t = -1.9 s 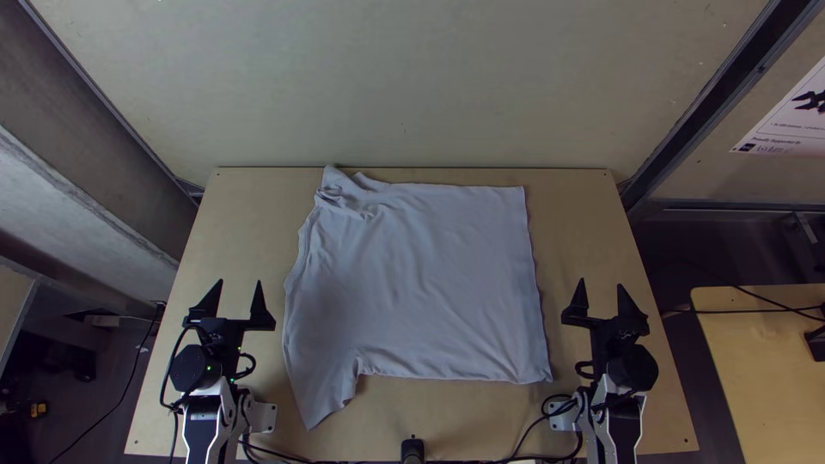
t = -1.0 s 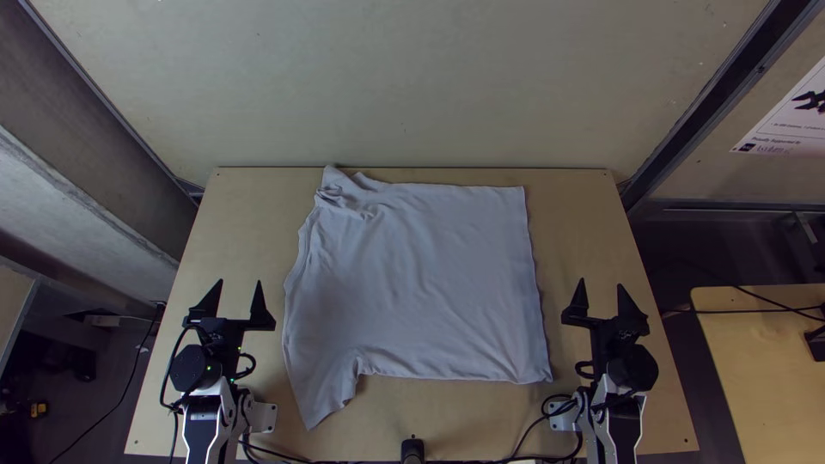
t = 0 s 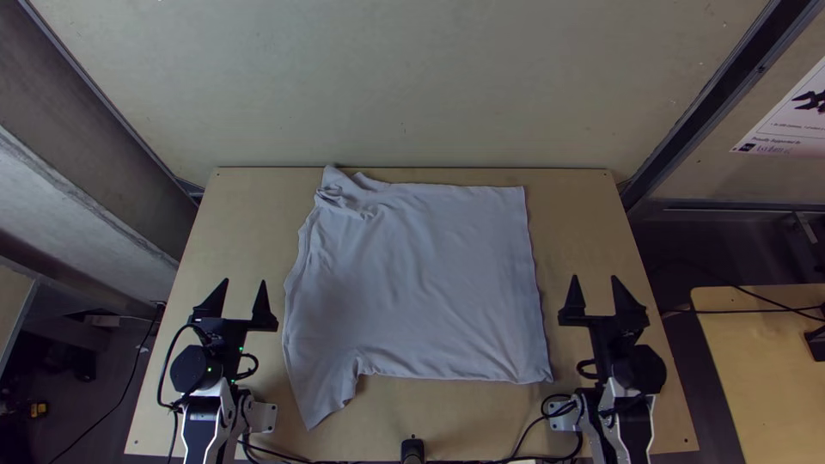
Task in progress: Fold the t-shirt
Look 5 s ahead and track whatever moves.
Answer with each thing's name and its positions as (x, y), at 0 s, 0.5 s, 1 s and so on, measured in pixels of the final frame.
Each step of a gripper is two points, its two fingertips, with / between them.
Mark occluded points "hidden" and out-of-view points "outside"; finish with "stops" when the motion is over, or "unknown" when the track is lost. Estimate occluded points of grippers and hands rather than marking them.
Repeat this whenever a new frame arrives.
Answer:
robot's left gripper: (228, 279)/(269, 281) (210, 246)/(256, 251) (208, 178)/(257, 184) (243, 153)/(283, 153) (270, 156)/(304, 153) (287, 167)/(317, 163) (299, 182)/(327, 179) (310, 186)/(337, 185) (312, 186)/(340, 187) (315, 177)/(343, 180) (316, 172)/(345, 175)
robot's right gripper: (572, 273)/(613, 274) (587, 227)/(634, 228) (591, 170)/(640, 171) (555, 154)/(598, 156) (534, 155)/(570, 162) (524, 166)/(556, 177) (522, 172)/(553, 183) (516, 183)/(546, 194) (510, 184)/(539, 195) (505, 185)/(532, 196) (505, 184)/(532, 194)

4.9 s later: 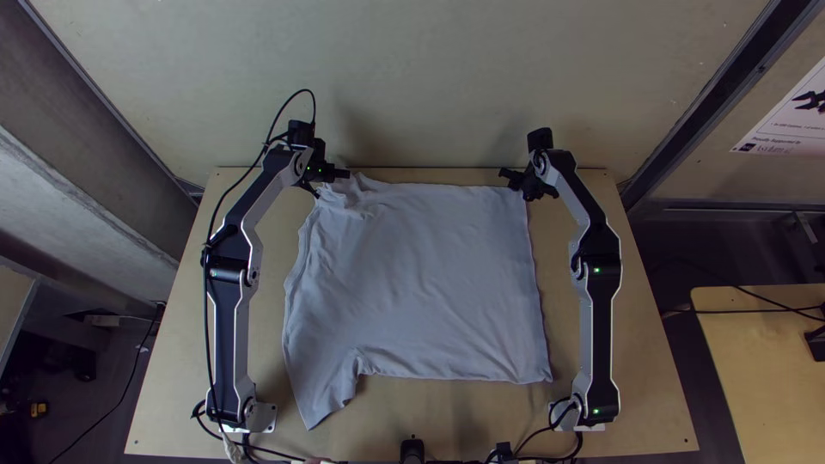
robot's left gripper: (316, 171)/(345, 175) (313, 168)/(342, 171) (319, 146)/(319, 146) (312, 164)/(312, 164) (300, 181)/(300, 181) (300, 213)/(300, 213) (287, 242)/(317, 245) (268, 251)/(301, 254) (264, 281)/(299, 291) (266, 339)/(301, 352) (271, 367)/(307, 377)
robot's right gripper: (505, 185)/(532, 195) (506, 178)/(534, 187) (508, 171)/(535, 180) (513, 167)/(543, 175) (515, 185)/(547, 192) (514, 208)/(547, 213) (516, 231)/(548, 236) (538, 235)/(574, 242) (552, 257)/(592, 267) (542, 277)/(581, 290) (539, 288)/(579, 299)

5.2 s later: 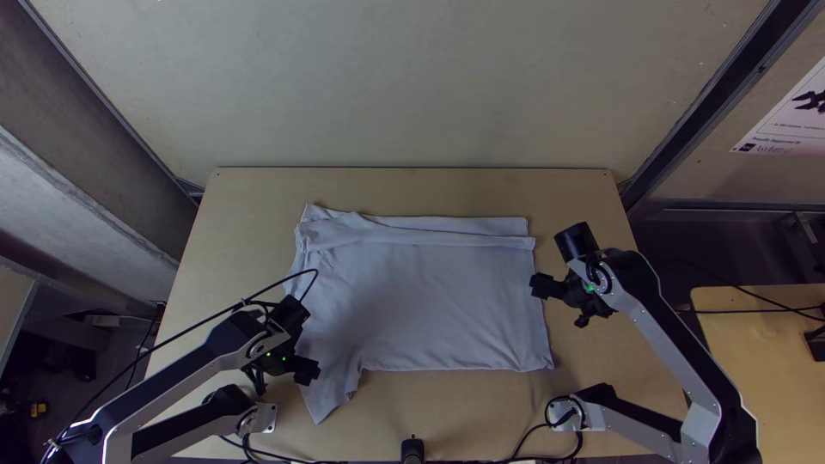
light grey t-shirt: (409, 295) (409, 295) (409, 295) (409, 295) (409, 294) (407, 282) (406, 267) (406, 256) (407, 252) stops
robot's left gripper: (275, 367)/(310, 378) (283, 366)/(316, 379) (286, 366)/(319, 380) (286, 366)/(319, 379) (281, 360)/(316, 369) (262, 324)/(297, 328) (281, 290)/(281, 290) (290, 254)/(290, 254) (294, 227)/(294, 227) (303, 226)/(303, 226) (287, 223)/(317, 223)
robot's right gripper: (540, 293)/(579, 304) (530, 329)/(569, 333) (535, 357)/(573, 359) (527, 357)/(563, 358) (526, 357)/(562, 356) (529, 322)/(566, 323) (525, 290)/(561, 292) (518, 254)/(553, 256) (513, 234)/(547, 237) (511, 228)/(544, 229) (521, 222)/(554, 221)

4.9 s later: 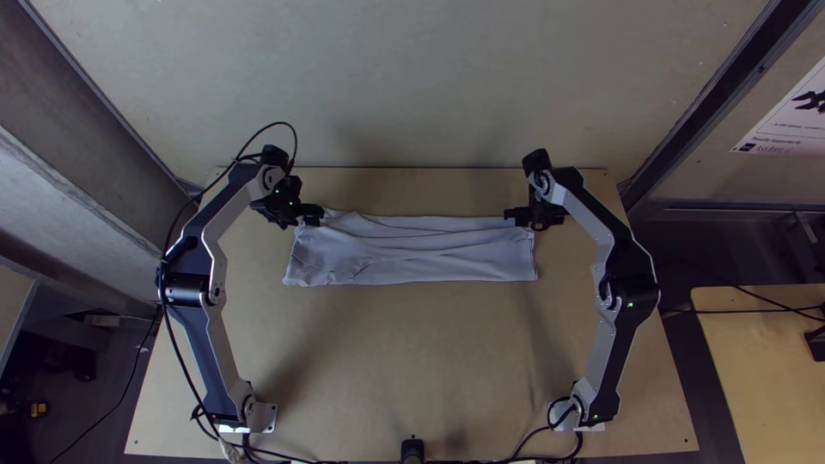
light grey t-shirt: (407, 249) (407, 249) (407, 249) (407, 249) (409, 249) (410, 249) (333, 251) (278, 249) (301, 249) (322, 250) (331, 250)
robot's left gripper: (290, 223)/(319, 225) (277, 231)/(302, 222) (281, 253)/(297, 238) (295, 259)/(309, 245) (324, 256)/(344, 247) (315, 257)/(340, 249) (236, 251)/(266, 245) (176, 236)/(213, 236) (221, 212)/(260, 225) (272, 221)/(305, 241) (315, 229)/(343, 251)
robot's right gripper: (519, 225)/(552, 223) (538, 211)/(575, 212) (569, 200)/(609, 207) (574, 198)/(614, 208) (575, 200)/(615, 211) (573, 209)/(612, 221) (561, 220)/(599, 230) (559, 221)/(597, 231) (564, 229)/(602, 240) (571, 231)/(609, 244) (569, 239)/(606, 251)

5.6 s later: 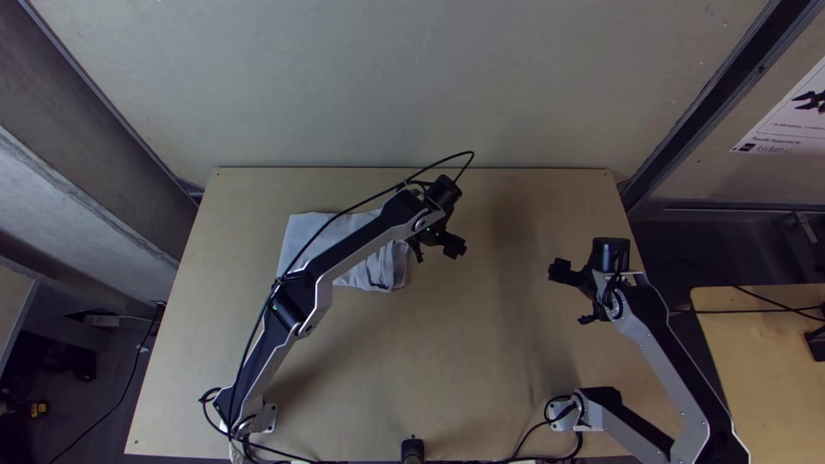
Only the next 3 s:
robot's left gripper: (423, 233)/(453, 249) (389, 219)/(421, 232) (302, 190)/(340, 200) (189, 194)/(238, 200) (180, 248)/(232, 251) (211, 277)/(256, 279) (233, 290)/(272, 291)
robot's right gripper: (558, 264)/(595, 275) (565, 234)/(603, 245) (592, 170)/(640, 175) (639, 176)/(699, 176) (625, 258)/(683, 255) (581, 275)/(627, 274) (561, 285)/(601, 286)

